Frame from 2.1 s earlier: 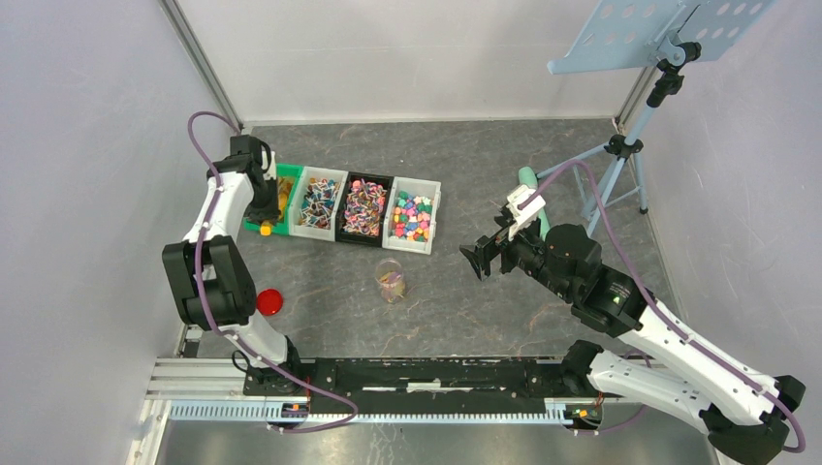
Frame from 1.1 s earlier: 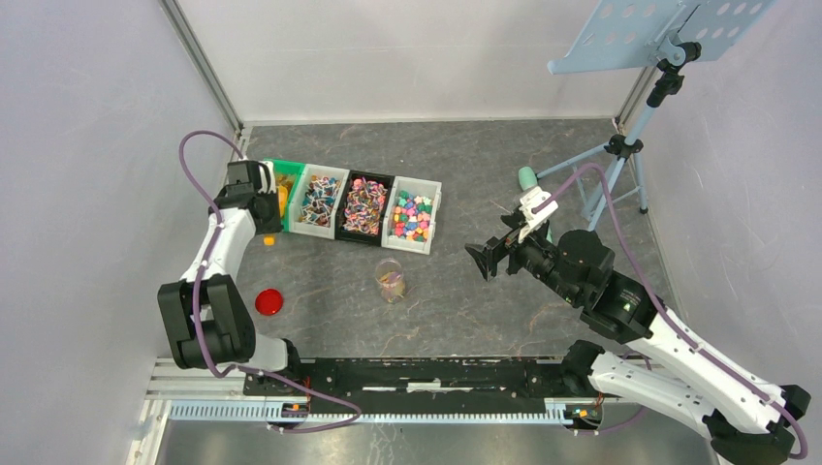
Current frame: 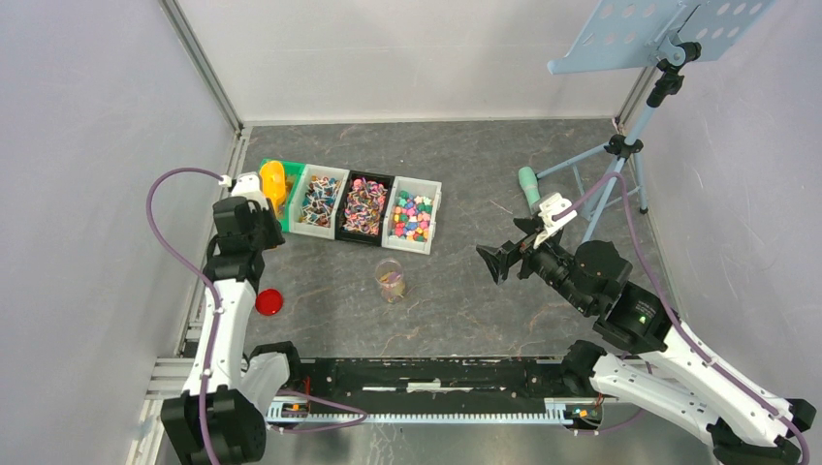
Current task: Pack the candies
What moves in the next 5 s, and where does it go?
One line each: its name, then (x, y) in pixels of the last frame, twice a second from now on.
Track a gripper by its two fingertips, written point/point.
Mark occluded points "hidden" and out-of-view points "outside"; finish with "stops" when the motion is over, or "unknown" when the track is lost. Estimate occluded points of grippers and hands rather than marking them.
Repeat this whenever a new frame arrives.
orange plastic scoop: (272, 194) (299, 193) (340, 191) (360, 220) (358, 245) (356, 267) (354, 278) stops
yellow gummy candy: hidden hidden hidden hidden hidden hidden hidden hidden hidden (390, 254) (419, 286)
robot's left gripper: (270, 226)/(278, 225) (285, 222)/(293, 222) (325, 223)/(332, 225) (338, 259)/(346, 261) (329, 282)/(337, 284) (332, 286)/(339, 288) (330, 294)/(337, 297) (331, 301)/(338, 304) (333, 291)/(341, 294) stops
robot's right gripper: (477, 245)/(512, 220) (475, 247)/(509, 222) (473, 255)/(506, 229) (476, 257)/(509, 230) (473, 262)/(504, 234) (471, 262)/(502, 235) (473, 267)/(504, 240) (473, 269)/(504, 242) (473, 269)/(504, 243) (462, 271)/(491, 247) (456, 270)/(485, 245)

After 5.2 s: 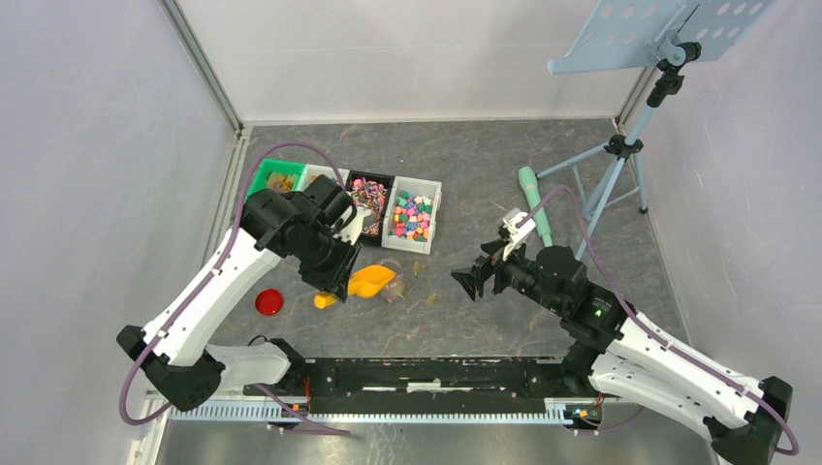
orange plastic scoop: (360, 284) (362, 284) (363, 250) (362, 224) (355, 235) (350, 261) (346, 292) (350, 291) (351, 286) (352, 281) (353, 275)
robot's left gripper: (337, 295)/(344, 299) (341, 293)/(348, 296) (333, 283)/(340, 287) (331, 250)/(337, 257) (319, 253)/(325, 259) (318, 307)/(324, 312) (319, 312)/(325, 316) (328, 305)/(335, 309) (331, 296)/(338, 301) (331, 286)/(338, 290) (335, 275)/(343, 280)
robot's right gripper: (452, 271)/(480, 247) (451, 271)/(478, 247) (446, 273)/(470, 251) (449, 265)/(476, 241) (453, 263)/(483, 241) (416, 233)/(417, 232) (381, 261)/(381, 261) (375, 273)/(375, 273) stops

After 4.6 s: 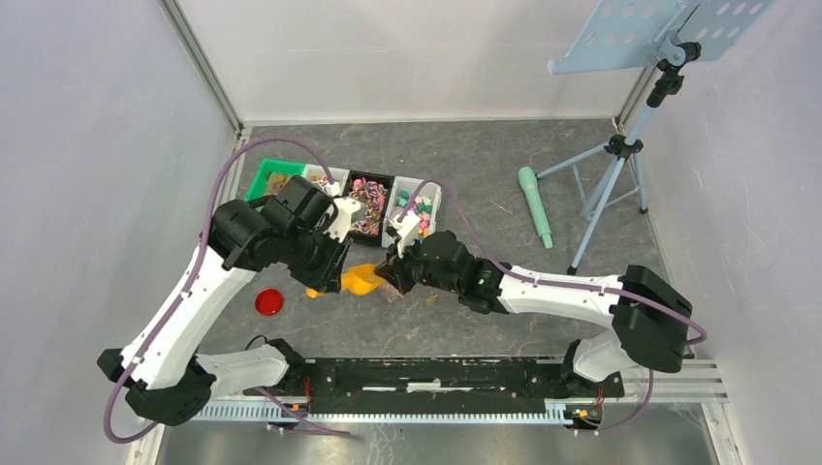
orange plastic scoop: (352, 280) (353, 273) (344, 260) (325, 242) (316, 234) (326, 239) (333, 240) (344, 240) (339, 235) (323, 214) (306, 192)
clear plastic jar: (390, 280) (390, 280) (390, 280) (390, 280) (390, 280) hidden (401, 274) (446, 268) (471, 263) (475, 258) (475, 256)
robot's left gripper: (331, 283)/(338, 287) (336, 274)/(343, 278) (327, 266)/(335, 270) (324, 248)/(332, 249) (306, 249)/(314, 248) (312, 252)/(320, 252) (321, 255)/(328, 256) (341, 260)/(348, 262) (323, 251)/(330, 252) (311, 251)/(319, 253) (290, 216)/(299, 217)
robot's right gripper: (375, 271)/(376, 270) (375, 268)/(376, 268) (372, 256)/(396, 232) (394, 268)/(418, 236) (378, 294)/(396, 263) (376, 283)/(392, 260) (389, 263)/(407, 243) (442, 252)/(463, 236) (463, 256)/(485, 242) (456, 244)/(486, 227) (400, 241)/(402, 240)

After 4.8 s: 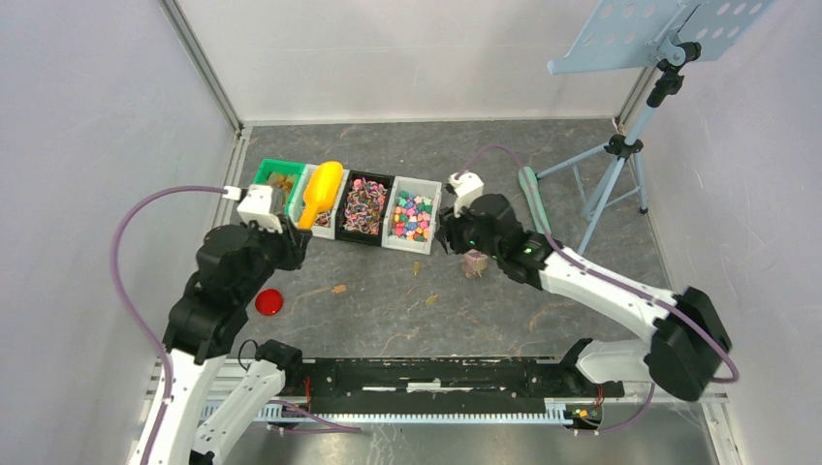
orange plastic scoop: (317, 198) (287, 182) (274, 179) (283, 191) (300, 210) (308, 221) (293, 210) (294, 215) (308, 254) (321, 289) (335, 312)
orange gummy candy: (339, 289) (339, 289) hidden hidden hidden (352, 288) hidden (352, 297) stops
robot's left gripper: (301, 228)/(309, 230) (274, 213)/(283, 214) (254, 223)/(263, 224) (270, 231)/(279, 232) (283, 238)/(291, 239) (294, 256)/(303, 257) (276, 246)/(284, 247) (278, 249)/(286, 249) (290, 275)/(299, 275) (303, 314)/(311, 313) (315, 320)/(323, 321)
robot's right gripper: (436, 234)/(449, 227) (349, 252)/(351, 251) (321, 278)/(324, 275) (328, 288)/(332, 285) (347, 296)/(351, 292) (371, 292)/(376, 287) (341, 278)/(348, 272) (344, 287)/(348, 283) (377, 286)/(380, 283) (383, 277)/(387, 273) (378, 268)/(383, 264)

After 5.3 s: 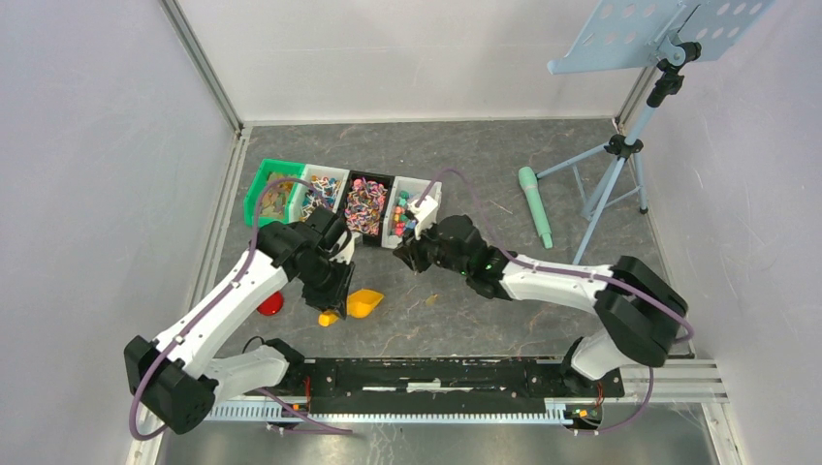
orange plastic scoop: (355, 306) (340, 253) (309, 286) (322, 289) (339, 292) (348, 291) (341, 291) (344, 292) (350, 296) (352, 293) (355, 290)
orange gummy candy: hidden (357, 295) (357, 295) hidden hidden hidden (381, 289) (385, 290) (391, 289) stops
yellow gummy candy: (432, 299) (432, 299) (432, 299) (432, 299) (432, 299) (432, 299) (432, 299) (432, 299) (428, 297) (412, 289) (406, 282)
robot's left gripper: (337, 314)/(344, 316) (326, 264)/(333, 268) (289, 286)/(294, 293) (294, 300)/(297, 307) (311, 294)/(313, 302) (326, 291)/(328, 298) (310, 283)/(314, 290) (315, 294)/(318, 301) (324, 298)/(326, 305) (326, 294)/(328, 302) (330, 292)/(332, 299)
robot's right gripper: (393, 251)/(398, 246) (412, 251)/(417, 245) (421, 246)/(427, 240) (427, 250)/(434, 243) (436, 285)/(445, 271) (440, 302)/(441, 300) (445, 309)/(447, 306) (440, 302)/(443, 298) (425, 298)/(427, 294) (414, 287)/(417, 284) (402, 280)/(405, 277)

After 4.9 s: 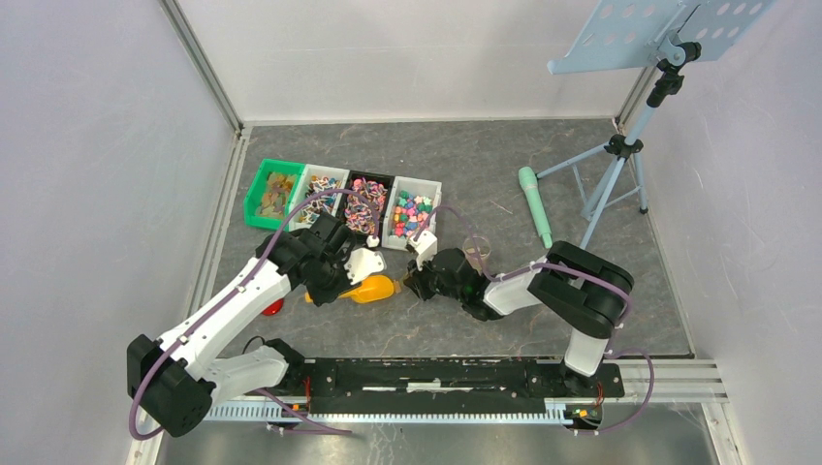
robot's right gripper: (404, 281)/(408, 277) (396, 280)/(399, 277) (377, 280)/(380, 277) (385, 274)/(388, 271) (418, 276)/(422, 274) (423, 277)/(426, 275) (403, 280)/(405, 278) (409, 278)/(412, 276) (420, 285)/(423, 283) (411, 289)/(414, 287) (395, 291)/(397, 289)

